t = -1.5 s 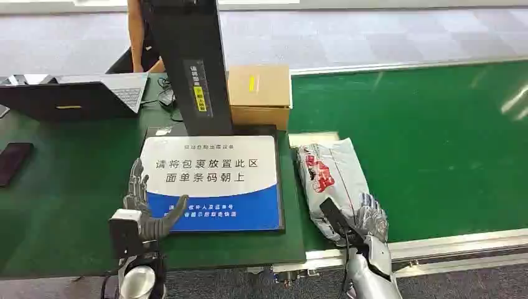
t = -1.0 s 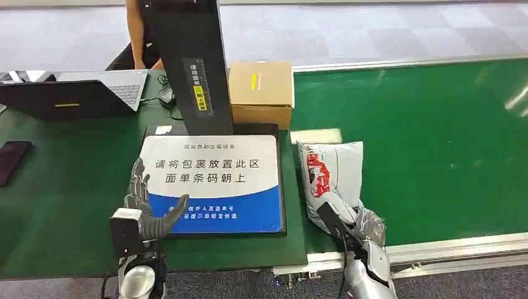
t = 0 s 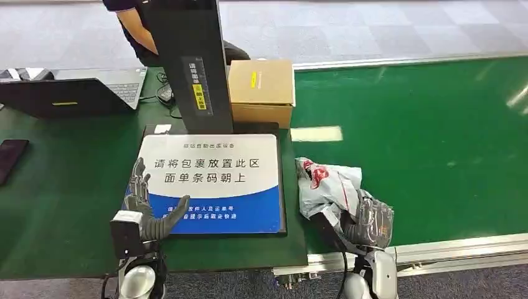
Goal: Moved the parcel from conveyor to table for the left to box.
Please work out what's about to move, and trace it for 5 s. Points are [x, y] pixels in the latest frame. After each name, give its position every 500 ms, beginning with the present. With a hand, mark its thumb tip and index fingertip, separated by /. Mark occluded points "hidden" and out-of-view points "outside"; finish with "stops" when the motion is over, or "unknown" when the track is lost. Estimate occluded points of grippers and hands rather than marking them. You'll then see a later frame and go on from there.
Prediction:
white plastic parcel with red print: [330, 190] [303, 178] [276, 167] [238, 168] [229, 178] [214, 188] [204, 215] [210, 215] [216, 215] stops
white plastic parcel with red print: hidden hidden hidden hidden hidden hidden [526, 135] [525, 139] [524, 144] [523, 147] [522, 150]
left robot hand: [188, 197]/[141, 158] [189, 197]/[142, 158] [190, 197]/[143, 159] [182, 194]/[130, 161] [173, 197]/[120, 165] [176, 197]/[125, 164] [184, 194]/[135, 157] [187, 195]/[138, 157] [189, 195]/[141, 158] [190, 197]/[142, 159] [188, 200]/[140, 159]
right robot hand: [340, 211]/[359, 191] [321, 204]/[340, 173] [302, 196]/[321, 156] [268, 182]/[276, 142] [258, 184]/[259, 153] [250, 207]/[249, 183] [242, 227]/[243, 205] [250, 226]/[256, 187] [257, 226]/[269, 170] [268, 230]/[280, 163] [282, 232]/[305, 158]

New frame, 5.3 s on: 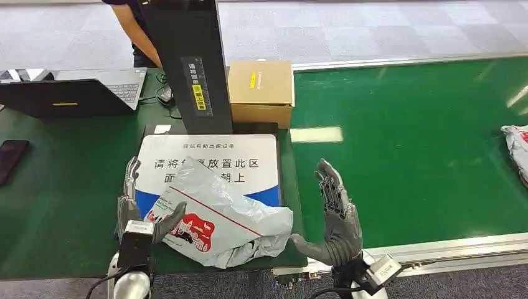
white plastic parcel with red print: [219, 216] [220, 216] [223, 216] [233, 210] [236, 204] [226, 194] [182, 157] [95, 106] [55, 101] [44, 107] [58, 113]
white plastic parcel with red print: [521, 152] [519, 154] [518, 157] [518, 163] [517, 164] [516, 163] [515, 165] [513, 168] [511, 170] [509, 171] [506, 172]
left robot hand: [184, 203]/[135, 158] [186, 224]/[164, 170] [186, 229]/[185, 180] [197, 216]/[202, 176] [200, 203]/[198, 168] [184, 201]/[171, 163] [154, 184]/[120, 151] [81, 138]/[36, 114] [38, 127]/[9, 101] [23, 122]/[3, 95] [40, 116]/[12, 89]
right robot hand: [291, 237]/[322, 159] [301, 236]/[333, 158] [304, 236]/[335, 157] [302, 233]/[335, 156] [302, 230]/[335, 154] [301, 232]/[335, 156] [301, 235]/[335, 160] [298, 230]/[332, 155] [293, 221]/[327, 147] [290, 216]/[323, 143] [290, 219]/[322, 146]

